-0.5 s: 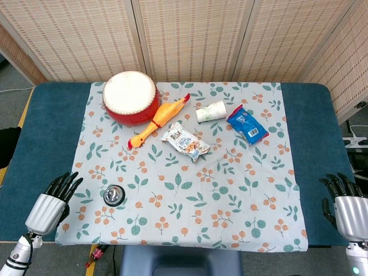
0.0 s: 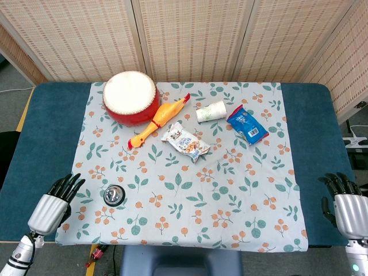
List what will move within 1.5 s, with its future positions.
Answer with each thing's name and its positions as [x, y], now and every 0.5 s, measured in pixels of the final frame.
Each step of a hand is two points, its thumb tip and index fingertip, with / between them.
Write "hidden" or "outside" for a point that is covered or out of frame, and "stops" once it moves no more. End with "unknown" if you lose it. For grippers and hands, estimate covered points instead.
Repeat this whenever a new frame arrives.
left robot hand: [70, 206]/[85, 180] [96, 205]/[113, 180] [112, 209]/[128, 187] [118, 211]/[133, 190]
right robot hand: [324, 198]/[319, 179] [322, 199]/[316, 180] [320, 200]/[314, 182] [319, 201]/[312, 183]

